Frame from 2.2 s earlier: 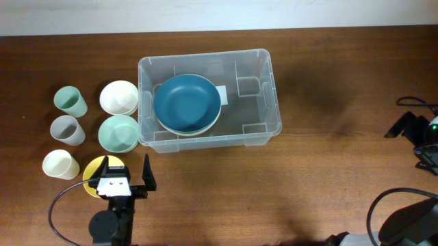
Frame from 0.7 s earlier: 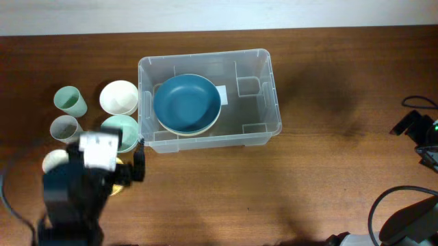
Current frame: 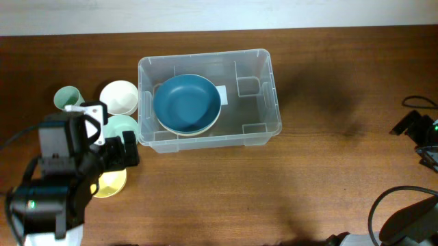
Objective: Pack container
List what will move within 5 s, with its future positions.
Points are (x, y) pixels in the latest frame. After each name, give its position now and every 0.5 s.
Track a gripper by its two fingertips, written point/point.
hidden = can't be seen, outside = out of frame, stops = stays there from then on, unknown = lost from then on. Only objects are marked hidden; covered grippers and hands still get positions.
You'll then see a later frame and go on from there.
robot's left gripper: (92, 144)/(134, 138) (84, 161)/(129, 154) (85, 165)/(130, 159) (97, 156)/(138, 150) (104, 155)/(140, 143) (99, 158)/(134, 144) (85, 191)/(117, 168) (97, 190)/(126, 172) (111, 181)/(141, 168) (111, 191)/(141, 178) (109, 194)/(138, 181)

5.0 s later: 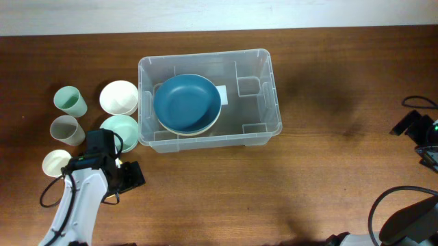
yellow bowl: (104, 176) (104, 176) (103, 181) (102, 192) (98, 178) hidden hidden (233, 70) (234, 82) (236, 89) (237, 93)
robot's left gripper: (109, 194)/(138, 181) (110, 191)/(138, 179) (120, 187)/(128, 184) (123, 188)/(123, 188) (112, 158)/(112, 158) (131, 86)/(131, 86) (219, 54)/(219, 54) (256, 79)/(256, 79) (255, 92)/(255, 92) (253, 99)/(253, 99) (254, 103)/(255, 104)

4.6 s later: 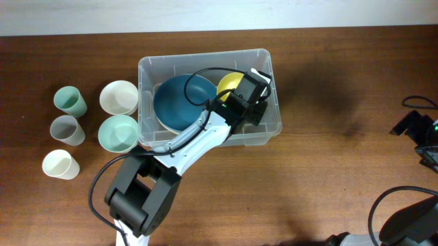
yellow bowl: (236, 90) (238, 94) (240, 99) stops
robot's left gripper: (254, 100)/(254, 100) (254, 104)/(255, 104) (251, 104)/(257, 106) (241, 80)/(268, 96) (111, 66)/(155, 64) (80, 133)/(118, 119) (89, 151)/(121, 131) (95, 158)/(120, 133) (103, 161)/(125, 135) (110, 163)/(127, 143) (120, 153)/(120, 153)

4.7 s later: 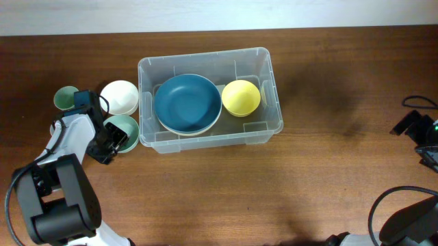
mint green bowl: (119, 133) (116, 128) (113, 123) (106, 104) (144, 77) (239, 72) (248, 84) (245, 91) (241, 96) stops
robot's left gripper: (114, 159)/(124, 147) (121, 154)/(121, 154) (117, 154)/(117, 154) (90, 131)/(90, 131) (125, 68)/(125, 68) (227, 75)/(227, 75) (227, 85)/(227, 85) (227, 92)/(227, 92) (222, 92)/(231, 92) (190, 65)/(224, 66) (80, 79)/(114, 58)

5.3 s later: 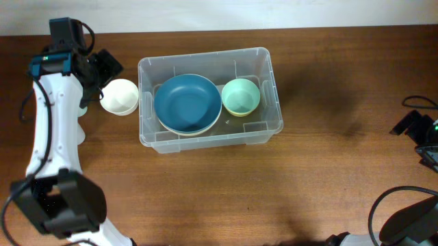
white bowl: (119, 97) (119, 97) (119, 97) (122, 97) (127, 92) (111, 52) (135, 15) (214, 57) (240, 82) (245, 89) (243, 90)
robot's left gripper: (92, 97)/(116, 71) (106, 112)/(124, 86) (112, 119)/(125, 99) (119, 116)/(123, 110) (121, 107)/(121, 107) (105, 63)/(105, 63) (105, 17)/(105, 17) (216, 71)/(216, 71) (222, 88)/(222, 88) (230, 93)/(230, 93) (227, 90)/(227, 90)

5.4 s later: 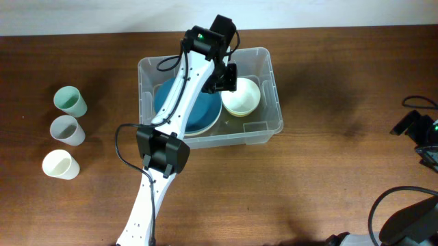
mint green cup: (70, 101) (70, 101) (70, 101) (70, 101) (70, 101) (70, 101) (71, 102) (65, 95) (78, 70) (186, 54) (226, 100)
robot's left gripper: (218, 90)/(235, 89) (173, 68)/(205, 61) (43, 66)/(76, 42) (58, 92)/(88, 72) (65, 102)/(94, 85) (69, 104)/(97, 88) (73, 108)/(97, 95) (84, 102)/(85, 102) (75, 55)/(76, 55) (223, 64)/(223, 64) (236, 106)/(237, 106)

